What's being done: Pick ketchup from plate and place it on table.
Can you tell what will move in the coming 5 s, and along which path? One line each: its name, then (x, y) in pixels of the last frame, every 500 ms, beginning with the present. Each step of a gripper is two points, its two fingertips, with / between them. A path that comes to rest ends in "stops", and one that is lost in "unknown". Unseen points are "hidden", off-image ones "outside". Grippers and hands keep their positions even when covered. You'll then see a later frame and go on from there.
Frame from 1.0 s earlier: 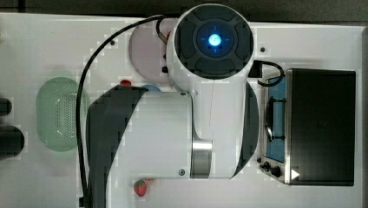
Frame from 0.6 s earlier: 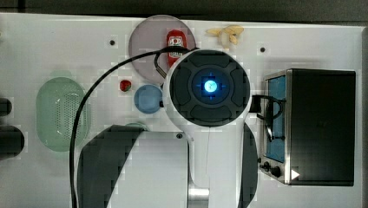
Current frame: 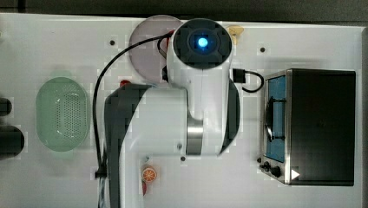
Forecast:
red ketchup bottle: (177, 57) (177, 57) hidden hidden (177, 57) (177, 57) hidden (175, 67) hidden hidden (197, 130)
gripper: (201, 108)/(176, 84) (197, 97)/(174, 77) (193, 79)/(168, 67) (192, 69)/(167, 64) (190, 58)/(167, 57) (190, 56)/(168, 55) (187, 52)/(170, 51) (186, 58)/(167, 56) (195, 65)/(172, 62) (209, 99)/(188, 94) (208, 125)/(191, 119)

